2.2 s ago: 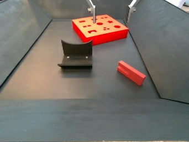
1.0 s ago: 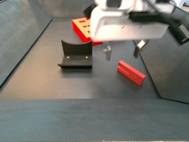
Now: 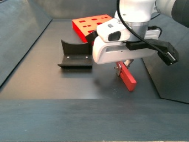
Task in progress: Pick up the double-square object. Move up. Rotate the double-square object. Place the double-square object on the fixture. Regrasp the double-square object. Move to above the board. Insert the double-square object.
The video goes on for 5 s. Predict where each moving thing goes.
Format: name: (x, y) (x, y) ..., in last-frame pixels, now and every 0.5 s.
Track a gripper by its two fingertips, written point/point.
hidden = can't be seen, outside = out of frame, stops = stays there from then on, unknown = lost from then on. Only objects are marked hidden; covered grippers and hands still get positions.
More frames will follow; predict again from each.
red double-square peg: (126, 75) (126, 75) (126, 73) (128, 67) (129, 54) (125, 50) (121, 50) (118, 49) (114, 48) (113, 46) (113, 44)
gripper: (114, 74)/(127, 72) (117, 74)/(126, 72) (117, 74)/(126, 72) (118, 67)/(127, 65) (116, 53)/(126, 52) (116, 49)/(126, 48) (116, 48)/(127, 49) (116, 47)/(126, 50) (117, 46)/(125, 51) (119, 46)/(124, 51) (120, 46)/(122, 52)

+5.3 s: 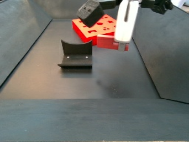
red double-square peg: (113, 43) (114, 42) (116, 41) (119, 40) (121, 41) (120, 50) (118, 58) (117, 60) stops
gripper: (122, 46)/(121, 51) (123, 46)/(119, 51) (125, 47)/(117, 50) (126, 48)/(116, 49) (127, 49)/(116, 49) (125, 59)/(115, 59) (123, 67)/(113, 67) (129, 63)/(107, 63) (132, 51)/(108, 51) (133, 44)/(111, 47) (130, 43)/(113, 51)

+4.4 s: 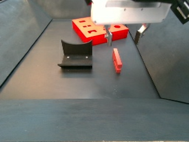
gripper: (134, 43)/(111, 45) (131, 44)/(112, 50) (127, 42)/(116, 52) (123, 41)/(120, 53) (119, 41)/(125, 54) (116, 41)/(129, 54) (112, 42)/(133, 52) (110, 44)/(134, 50) (109, 46)/(135, 48) (110, 50)/(134, 50) (109, 60)/(131, 61)

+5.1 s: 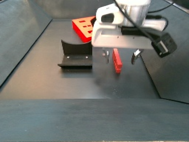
red double-square peg: (117, 60) (118, 61) (119, 54) (121, 43) (124, 28) (123, 18) (113, 17) (104, 16) (94, 14) (85, 11) (77, 10)
gripper: (108, 62)/(131, 63) (111, 69)/(124, 69) (114, 62)/(124, 63) (114, 53)/(125, 54) (117, 38)/(128, 39) (119, 23)/(132, 24) (108, 25)/(120, 25) (97, 26)/(109, 27) (88, 26)/(100, 27) (79, 20)/(91, 20) (72, 19)/(84, 18)

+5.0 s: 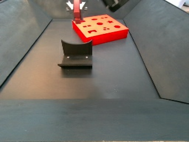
red double-square peg: (77, 10) (75, 17) (76, 34) (76, 40) (76, 46) (76, 50) stops
gripper: (72, 19)/(84, 18) (70, 25)/(82, 25) (72, 43)/(82, 42) (72, 57)/(81, 56) (65, 57)/(86, 57) (61, 43)/(85, 43) (60, 29)/(84, 28) (61, 5)/(86, 4) stops

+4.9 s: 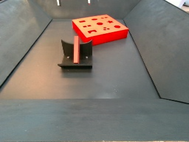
red double-square peg: (76, 50) (76, 50) (76, 50) (76, 50) (76, 50) (76, 50) (76, 45) (76, 34) (75, 23) hidden hidden
gripper: (62, 6)/(87, 4) (62, 4)/(88, 4) (61, 4)/(88, 2) (65, 19)/(90, 17) (67, 36)/(90, 34) (68, 47)/(89, 45) (67, 48)/(88, 47) (72, 42)/(82, 41) (71, 26)/(82, 26) (70, 3)/(83, 3) outside

